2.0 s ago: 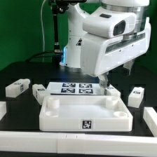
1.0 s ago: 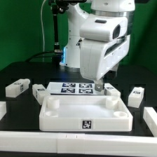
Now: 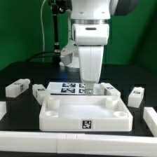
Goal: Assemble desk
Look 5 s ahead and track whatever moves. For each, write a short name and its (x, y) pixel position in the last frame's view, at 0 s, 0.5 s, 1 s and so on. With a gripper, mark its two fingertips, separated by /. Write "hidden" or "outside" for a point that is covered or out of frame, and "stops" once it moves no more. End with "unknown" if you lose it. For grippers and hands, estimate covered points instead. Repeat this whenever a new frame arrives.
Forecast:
white square tabletop: (86, 112) (86, 112) (86, 113) (85, 114) (85, 114) (89, 116) (98, 120) (102, 121) (105, 122) stops
gripper: (89, 94)/(87, 85) (88, 95)/(86, 86) (89, 107)/(87, 97) (88, 107)/(87, 101) (88, 104)/(87, 103) (89, 105)/(89, 104) (99, 110)/(99, 109) (106, 112)/(106, 111) (106, 114)/(105, 109) (106, 102)/(106, 94) (106, 98)/(109, 90)

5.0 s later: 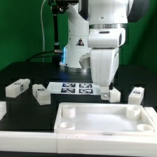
gripper: (106, 98)/(109, 90) (105, 95)/(118, 89) (105, 96)/(126, 91) (108, 94)/(134, 92) (117, 94)/(141, 95) (119, 94)/(144, 95) (116, 93)/(140, 94) (119, 92)/(143, 93) (121, 94)/(145, 95) (124, 99)/(148, 101) (131, 101)/(142, 101)

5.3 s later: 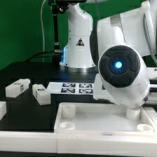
white table leg: hidden (133, 79) (132, 70) (131, 63) (136, 69) (141, 74) (148, 76) (149, 83) (151, 89) (149, 93) (147, 96)
gripper: (131, 101)/(142, 101) (128, 81)/(139, 80) (129, 75)/(140, 74) (127, 62)/(139, 61) (132, 66)/(145, 64) (138, 62)/(152, 59) (142, 55)/outside (139, 60)/(155, 58) (143, 61)/outside (143, 67)/outside (141, 71)/(155, 70)

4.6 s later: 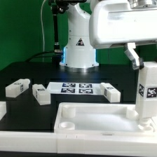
white table leg: (148, 94) (146, 97) (148, 100) (149, 102) stops
gripper: (143, 67)/outside (142, 72)/(156, 70) (145, 74)/outside (145, 78)/outside (145, 78)/outside (135, 78)/outside (137, 72)/outside (141, 78)/outside (140, 82)/outside (136, 83)/outside (144, 82)/outside

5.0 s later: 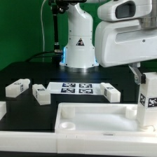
gripper: (144, 82)/outside (144, 82)/outside (142, 82)/outside (148, 81)/outside (145, 79)/outside (139, 81)/outside (139, 85)/outside (141, 86)/outside (148, 84)/outside (150, 83)/outside (147, 83)/outside

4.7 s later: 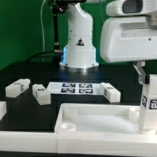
gripper: (149, 83)/outside (146, 83)/outside (146, 82)/outside (145, 82)/outside (136, 81)/outside (134, 83)/outside (142, 86)/outside (147, 87)/outside (150, 85)/outside (145, 85)/outside (143, 85)/(156, 87)

